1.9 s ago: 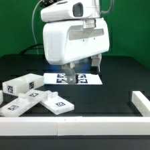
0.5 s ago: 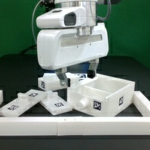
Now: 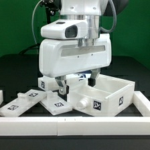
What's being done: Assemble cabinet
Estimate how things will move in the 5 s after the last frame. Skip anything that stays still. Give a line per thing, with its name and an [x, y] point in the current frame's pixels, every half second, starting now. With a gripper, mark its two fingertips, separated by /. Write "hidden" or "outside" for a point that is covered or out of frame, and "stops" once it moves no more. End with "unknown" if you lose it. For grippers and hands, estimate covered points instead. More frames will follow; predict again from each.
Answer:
white cabinet body: [101, 95] [101, 95] [101, 95] [101, 96] [100, 91] [102, 90] [103, 90] [102, 92] [100, 96] [101, 101] [107, 103]
white cabinet door with handle: [55, 103] [55, 103] [55, 103] [54, 103] [52, 103] stops
gripper: [66, 92]/[90, 86] [64, 97]/[88, 89] [68, 99]/[84, 93] [76, 97]/[78, 96] [71, 86]/[72, 86] [75, 84]/[76, 84] [74, 81]/[75, 81] [74, 82]/[75, 82] [82, 83]/[83, 83] [94, 87]/[95, 87] [111, 89]/[111, 90]

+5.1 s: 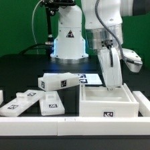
white cabinet body: [109, 103] [121, 103] stops
gripper: [111, 89]/[111, 90] [122, 90]/[122, 90] [120, 88]/[122, 92] [108, 71]/[116, 80] [107, 72]/[116, 82] [100, 62]/[99, 72] [90, 64]/[83, 76] [84, 64]/[77, 77] [65, 68]/[54, 81] [61, 69]/[48, 83] [52, 71]/[35, 86]

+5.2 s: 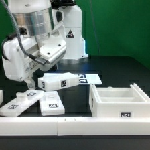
white cabinet door with handle: [22, 102] [21, 103] [20, 103] [19, 103] [29, 92] [43, 79] [54, 81] [68, 73] [76, 62] [84, 61] [97, 67]
gripper: [52, 71]/[35, 87] [34, 83]/[14, 99] [32, 89]/[13, 106] [27, 94]/[20, 100] [24, 90]/[22, 92] [48, 74]/[46, 75] [58, 75]/[57, 76] [67, 70]/[67, 72] [84, 51]/[86, 52] [86, 55]/[89, 55] [95, 60]/[98, 60]

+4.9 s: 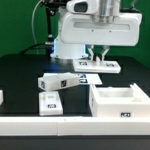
white cabinet door with handle: [97, 66] [99, 69] [103, 71] [112, 77] [116, 75] [116, 75] [116, 76] [117, 75] [118, 75] [120, 75] [119, 79]
gripper: [96, 60]/[98, 60] [99, 64]/[100, 64] [99, 65]/[100, 65] [109, 71]/[108, 71] [115, 69]/[114, 68] [114, 69]/[114, 68] [114, 69]/[114, 69] [116, 69]/[115, 69] [118, 69]/[117, 68] [119, 69]/[118, 69] [116, 73]/[116, 72]

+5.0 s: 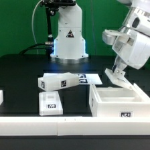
white cabinet door with handle: [119, 79] [119, 79] [116, 76] [115, 74] [118, 74] [117, 75] [115, 76] [116, 76] [116, 77] [117, 77] [118, 77]
gripper: [116, 73]/[116, 72] [115, 73]/[115, 72] [115, 73]/[114, 72] [112, 68]/[112, 67] [116, 68]/[116, 67] [114, 70]/[113, 69] [112, 69]/[112, 68] [115, 69]/[114, 68] [114, 71]/[113, 70] [117, 69]/[116, 68] [116, 71]/[116, 70]

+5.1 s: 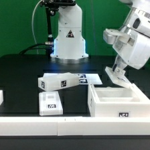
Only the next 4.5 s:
white cabinet door with handle: [118, 78] [122, 83] [122, 83] [128, 90] [128, 92] [127, 93] [128, 93] stops
gripper: [117, 72]/[117, 71] [119, 76]/[118, 76] [120, 76]/[119, 75] [125, 84]/[124, 83] [125, 86]/[124, 85] [123, 88]/[122, 87] [123, 90]/[121, 87] [124, 95]/[118, 83] [105, 71]/[102, 58] [96, 70]/[95, 57]

